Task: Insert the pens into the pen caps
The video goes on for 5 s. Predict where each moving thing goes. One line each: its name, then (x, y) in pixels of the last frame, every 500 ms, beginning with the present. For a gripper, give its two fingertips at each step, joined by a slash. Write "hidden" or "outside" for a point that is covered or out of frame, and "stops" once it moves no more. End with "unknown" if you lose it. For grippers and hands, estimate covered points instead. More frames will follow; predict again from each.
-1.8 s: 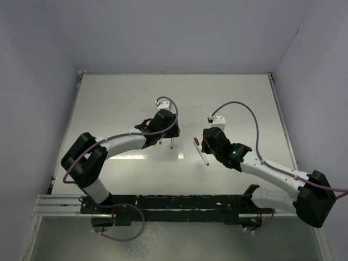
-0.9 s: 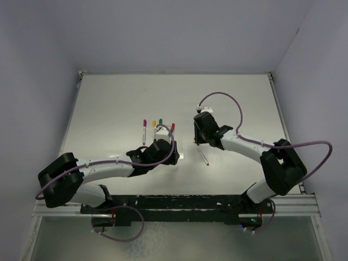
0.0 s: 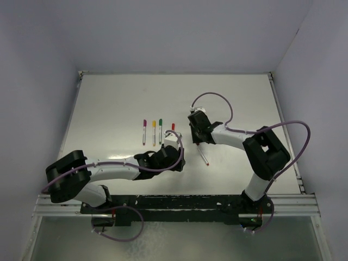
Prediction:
white pen with brown end: (201, 154) (201, 154) (201, 154) (201, 154) (201, 154) (196, 153) (192, 152) (190, 150) (184, 155) (180, 154) (182, 152)
reddish-brown pen cap: (196, 141) hidden hidden hidden hidden hidden hidden hidden hidden (215, 127) (207, 123)
robot's left gripper: (176, 159)/(185, 162) (177, 159)/(185, 161) (182, 158)/(191, 161) (198, 150)/(208, 152) (197, 152)/(206, 153) (193, 154)/(202, 155) (190, 151)/(193, 152) (190, 150)/(190, 150) (186, 154)/(186, 154) (182, 149)/(182, 149) (183, 151)/(183, 151)
robot's right gripper: (195, 139)/(199, 138) (197, 140)/(199, 139) (205, 142)/(205, 142) (223, 133)/(223, 133) (227, 131)/(227, 131) (226, 134)/(226, 134) (225, 134)/(225, 134) (224, 135)/(224, 135) (224, 131)/(224, 131) (218, 127)/(218, 127) (205, 117)/(205, 117)

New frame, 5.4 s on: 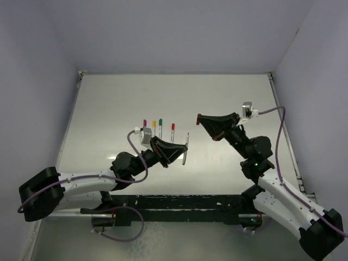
reddish-brown pen cap: (198, 119) (195, 120) (194, 122) stops
robot's right gripper: (199, 116)/(199, 116) (196, 117)/(196, 117) (195, 119)/(195, 119) (195, 121)/(195, 121) (196, 122)/(196, 122) (195, 121)/(195, 121) (196, 122)/(196, 122) (196, 123)/(196, 123) (194, 123)/(194, 123) (195, 123)/(195, 123) (197, 121)/(197, 121)

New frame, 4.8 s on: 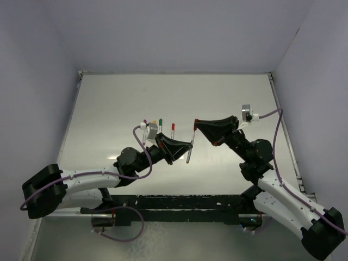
white pen with brown end: (191, 147) (191, 147) (190, 146) (191, 147) (191, 146) (191, 146) (189, 144) (189, 140) (191, 137) (188, 137) (181, 134)
reddish-brown pen cap: (196, 125) (195, 124) (195, 125) (194, 127) (194, 127) (194, 127) (192, 129) (191, 125) (190, 123) (188, 123) (181, 120)
robot's left gripper: (192, 145)/(192, 145) (192, 144)/(192, 144) (191, 144)/(191, 144) (192, 144)/(192, 144) (191, 144)/(191, 144) (191, 144)/(191, 144) (190, 142)/(190, 142) (189, 136)/(189, 136) (191, 132)/(191, 132) (188, 132)/(188, 132) (181, 132)/(181, 132)
robot's right gripper: (197, 121)/(197, 121) (196, 121)/(196, 121) (196, 121)/(196, 121) (194, 124)/(194, 124) (194, 125)/(194, 125) (194, 125)/(194, 125) (192, 127)/(192, 127) (191, 124)/(191, 124) (187, 123)/(187, 123) (188, 123)/(188, 123) (182, 124)/(189, 121)

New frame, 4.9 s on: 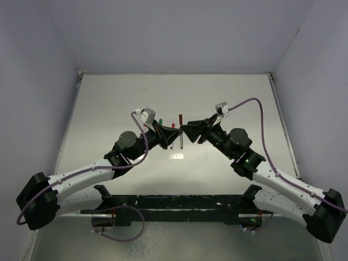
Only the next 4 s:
reddish-brown pen cap: (181, 120) (183, 119) (185, 118) hidden hidden hidden (182, 127) stops
robot's left gripper: (182, 131)/(182, 131) (178, 139)/(178, 139) (185, 130)/(185, 130) (182, 132)/(182, 132) (181, 135)/(181, 135) (179, 134)/(184, 134) (175, 122)/(181, 122) (142, 133)/(154, 132) (121, 143)/(140, 140)
robot's right gripper: (182, 125)/(188, 122) (197, 122)/(205, 119) (213, 132)/(223, 132) (215, 135)/(224, 136) (214, 136)/(224, 137) (212, 137)/(223, 138) (219, 135)/(229, 136) (233, 133)/(245, 136) (239, 135)/(255, 141)

